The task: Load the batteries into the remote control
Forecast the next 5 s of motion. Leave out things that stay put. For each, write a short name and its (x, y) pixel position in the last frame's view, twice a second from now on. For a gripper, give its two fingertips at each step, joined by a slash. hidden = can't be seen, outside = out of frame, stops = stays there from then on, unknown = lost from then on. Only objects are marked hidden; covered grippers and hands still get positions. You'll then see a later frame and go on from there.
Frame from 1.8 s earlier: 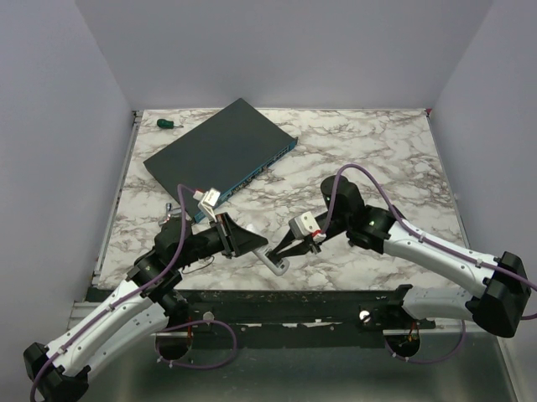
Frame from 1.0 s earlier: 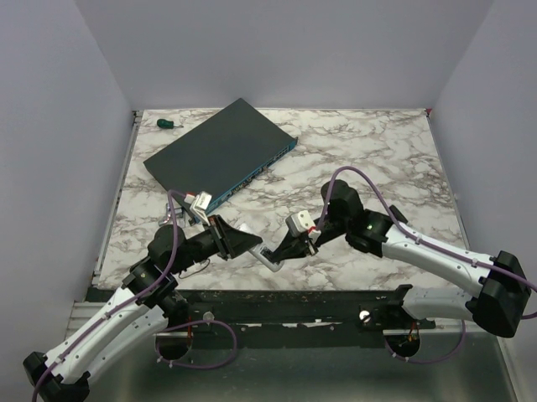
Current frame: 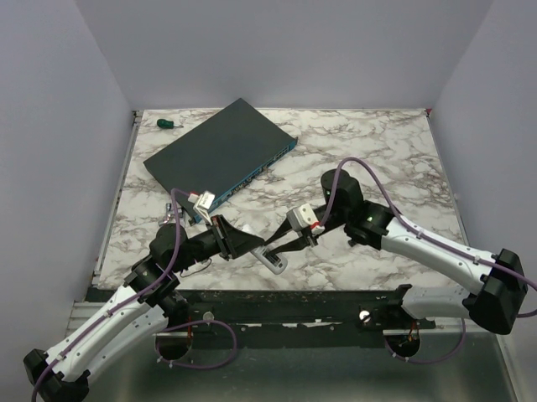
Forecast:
robot's right gripper: (268, 254)/(264, 246) (268, 256)/(264, 248) (268, 256)/(265, 250) (268, 255)/(266, 251) (268, 256)/(266, 252) (268, 256)/(267, 253) (269, 257)/(267, 254) (268, 255)/(267, 253) (273, 257)/(271, 252) (279, 258)/(276, 246) (284, 242)/(287, 229)

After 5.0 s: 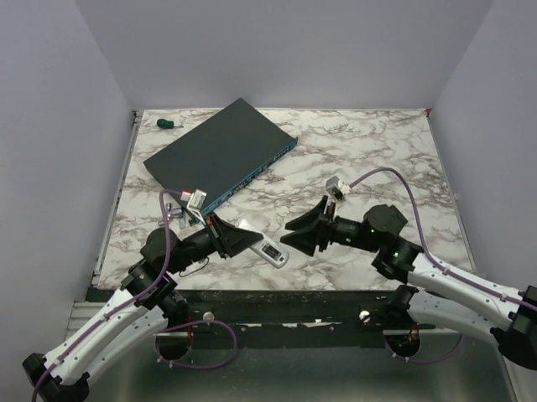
robot's right gripper: (281, 238)/(285, 225) (273, 238)/(280, 226) (270, 249)/(275, 239) (270, 247)/(271, 243) (269, 247)/(270, 243) (268, 248)/(271, 241) (270, 240)/(276, 228) (308, 221)/(330, 219) (315, 228)/(333, 225) (311, 226)/(327, 222) (314, 227)/(324, 224)

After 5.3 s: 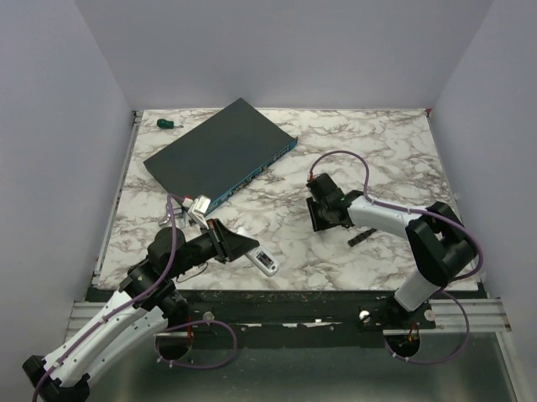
white remote control: (258, 251) (258, 247) (259, 243) (259, 240) (257, 240) stops
black battery: (265, 259) (266, 254) (268, 248) (268, 245) (266, 245) hidden hidden hidden hidden hidden hidden
white battery cover: hidden hidden hidden (281, 228) (272, 238) (269, 242) (267, 244) stops
robot's left gripper: (255, 241)/(257, 241) (255, 240)/(257, 240) (256, 232)/(259, 231) (255, 229)/(257, 227) (253, 229)/(255, 227) stops
robot's right gripper: (315, 227)/(323, 225) (315, 222)/(323, 220) (308, 214)/(315, 210) (283, 238)/(288, 230) (278, 248)/(283, 240) (273, 251)/(277, 243) (271, 251)/(275, 242) (269, 251)/(273, 243) stops

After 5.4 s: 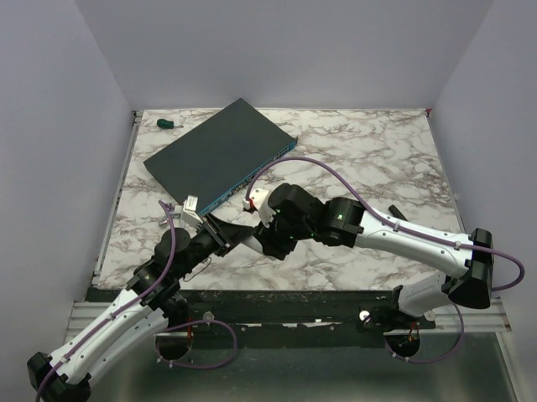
robot's right gripper: (264, 253)/(271, 240) (256, 248)/(268, 226) (284, 233)/(307, 227) (285, 233)/(297, 238) (279, 236)/(289, 242) (272, 244)/(281, 249) (272, 243)/(279, 247) (274, 244)/(277, 246) (273, 242)/(281, 245) (277, 243)/(279, 242) (272, 244)/(273, 243)

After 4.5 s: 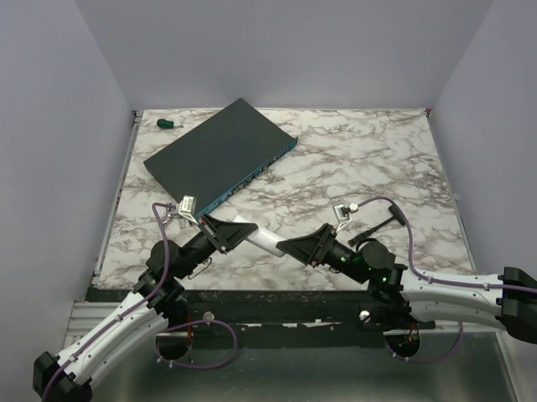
white remote control: (260, 236) (258, 235) (258, 235) (259, 233) (269, 230) (286, 226) (302, 221) (313, 220) (318, 221) stops
robot's left gripper: (255, 224)/(255, 223) (253, 224)/(252, 223) (252, 223)/(252, 222) (251, 224)/(250, 222) (245, 229)/(250, 222) (234, 233)/(246, 225) (229, 234)/(243, 227) stops
robot's right gripper: (277, 243)/(279, 242) (272, 244)/(273, 243) (271, 243)/(272, 242) (271, 243)/(272, 242) (286, 226)/(288, 226) (324, 211)/(332, 211) (318, 216)/(325, 213) (318, 222)/(323, 217) (316, 223)/(320, 218) (313, 228)/(320, 218) (309, 233)/(318, 222)

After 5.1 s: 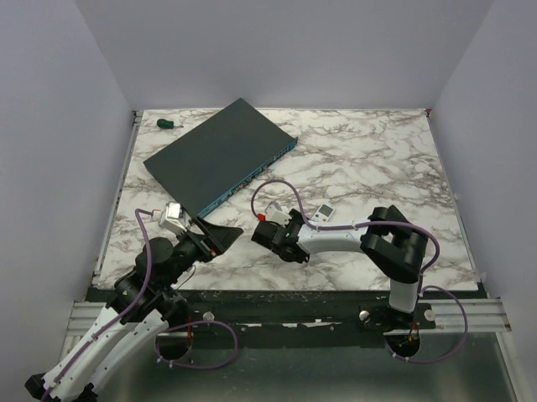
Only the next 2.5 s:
robot's left gripper: (226, 235)/(240, 228) (225, 236)/(240, 229) (225, 237)/(239, 229) (222, 238)/(238, 231) (214, 239)/(234, 235) (203, 237)/(227, 234)
robot's right gripper: (308, 235)/(317, 223) (306, 238)/(317, 223) (297, 244)/(309, 229) (291, 227)/(314, 216) (345, 203)/(364, 209) (350, 212)/(367, 218)

